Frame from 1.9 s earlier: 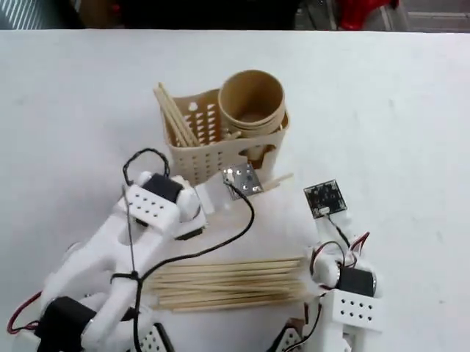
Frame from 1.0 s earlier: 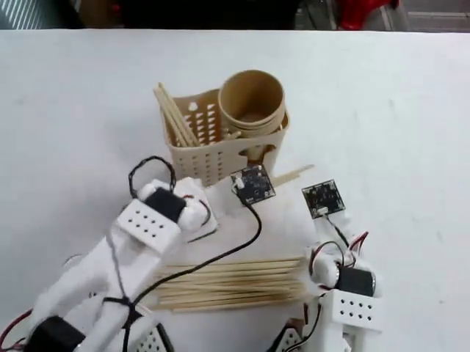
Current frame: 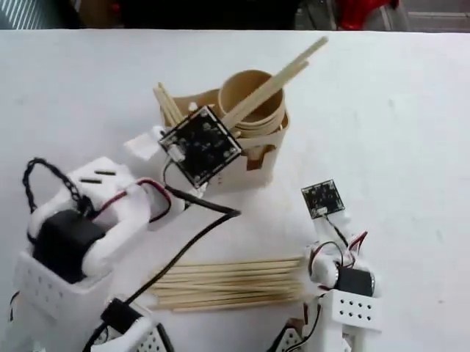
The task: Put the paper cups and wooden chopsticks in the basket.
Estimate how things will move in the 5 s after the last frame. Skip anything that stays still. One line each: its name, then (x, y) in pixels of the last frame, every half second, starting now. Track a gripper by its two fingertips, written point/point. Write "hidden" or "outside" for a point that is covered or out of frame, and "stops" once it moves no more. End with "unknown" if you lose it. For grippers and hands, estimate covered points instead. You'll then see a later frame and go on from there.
pair of wooden chopsticks: (241, 114) (222, 90) (203, 66) (184, 43) (186, 51) (186, 77) (187, 103) (187, 123) stops
left gripper: (232, 126)/(225, 118) (219, 110)/(211, 104) (207, 94)/(196, 90) (194, 78)/(181, 76) (195, 84)/(182, 83) (162, 87)/(146, 88) (128, 90)/(110, 93) (102, 98)/(82, 103) (106, 131)/(88, 132) (110, 150)/(93, 150) (110, 148)/(94, 148)
right gripper: (309, 249)/(318, 246) (309, 249)/(318, 246) (309, 249)/(318, 246) (309, 249)/(318, 246) (309, 249)/(318, 246) (309, 249)/(318, 246) (309, 249)/(318, 246) (309, 249)/(318, 246) (311, 249)/(319, 246) (312, 244)/(321, 242) (282, 238)/(289, 232)

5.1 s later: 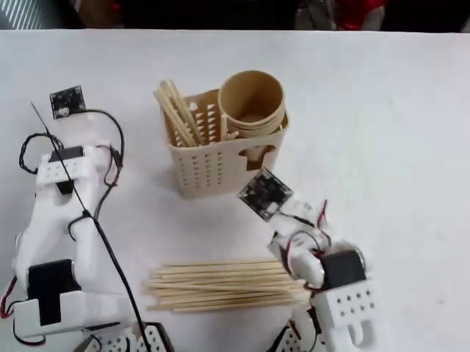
pile of wooden chopsticks: (227, 284) (227, 284) (226, 283) (225, 282) (225, 282) (224, 276) (222, 264) stops
wooden chopstick: (232, 263) (232, 263) (231, 260) (231, 254) (231, 254) (229, 245) (226, 231) stops
right gripper: (274, 238)/(281, 230) (238, 261)/(239, 250) (241, 261)/(241, 250) (245, 265)/(245, 255) (243, 287)/(240, 278) (243, 263)/(242, 255) (247, 255)/(246, 247) (246, 300)/(241, 291) (242, 300)/(237, 293) (233, 289)/(230, 281) (225, 277)/(224, 268)

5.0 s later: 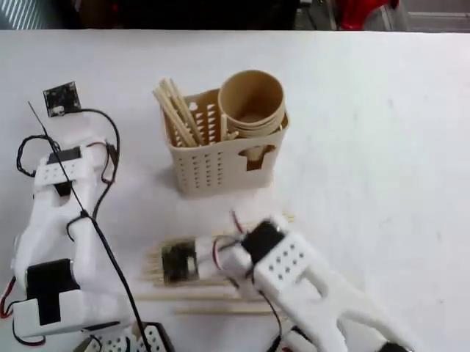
right gripper: (225, 277)/(224, 268) (241, 314)/(236, 306) (232, 312)/(228, 304) (236, 248)/(236, 238) (239, 237)/(243, 221) (239, 235)/(247, 215) (236, 236)/(242, 216) (237, 240)/(241, 220) (242, 245)/(244, 224) (246, 251)/(247, 229) (247, 250)/(247, 229)

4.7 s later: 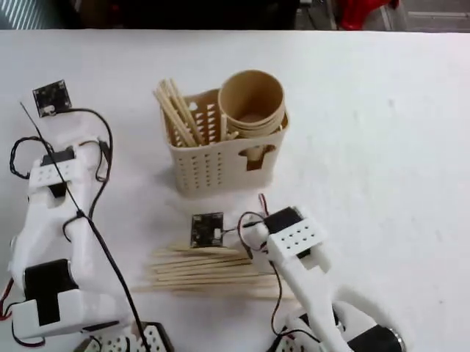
wooden chopstick: (229, 227) (229, 227) (229, 225) (229, 223) (228, 223) (227, 223) (226, 226) (225, 232) (228, 238) (231, 235) (228, 219)
right gripper: (248, 253)/(248, 230) (245, 247)/(246, 228) (239, 240)/(242, 223) (224, 228)/(231, 208) (222, 226)/(232, 205) (218, 225)/(232, 203) (212, 233)/(225, 212) (211, 238)/(222, 223) (214, 233)/(218, 228) (219, 230)/(222, 225) (219, 216)/(223, 211)

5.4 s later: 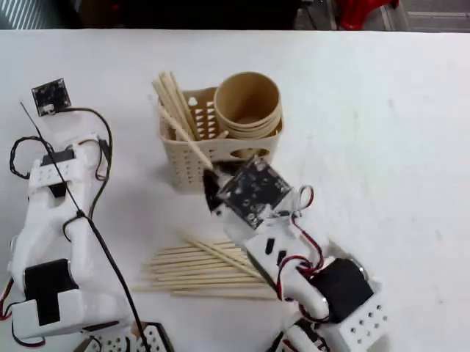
beige plastic basket: (220, 140) (220, 140) (220, 140) (220, 140) (226, 142) (236, 146) (240, 144) (234, 132) stops
stack of brown paper cups: (248, 109) (248, 109) (248, 109) (248, 109) (256, 115) (269, 124) (273, 121) (261, 100) stops
pair of wooden chopsticks: (185, 119) (185, 119) (185, 119) (185, 119) (191, 128) (200, 143) (203, 142) (195, 115) stops
wooden chopstick: (207, 163) (167, 89) (161, 79) (179, 109) (192, 131) (200, 147) (202, 146) (192, 120) stops
right gripper: (207, 169)/(214, 164) (168, 98)/(175, 92) (158, 71)/(168, 63) (167, 75)/(182, 62) (181, 104)/(199, 89) (199, 151)/(218, 133) (209, 170)/(230, 150) (209, 145)/(231, 126) (203, 232)/(211, 208) (206, 245)/(214, 221) (210, 258)/(216, 235)

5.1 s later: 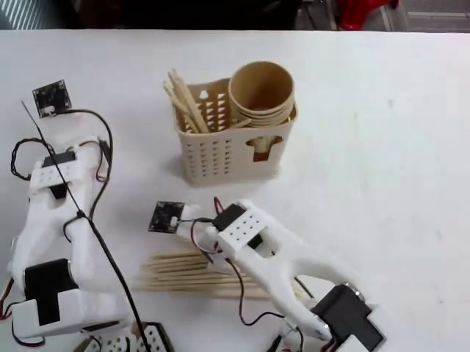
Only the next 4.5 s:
right gripper: (211, 260)/(216, 238) (220, 238)/(222, 231) (226, 224)/(229, 218) (228, 216)/(232, 210) (223, 139)/(229, 134) (186, 76)/(192, 71) (200, 178)/(204, 165) (207, 219)/(211, 203) (210, 219)/(213, 202) (213, 222)/(216, 205)

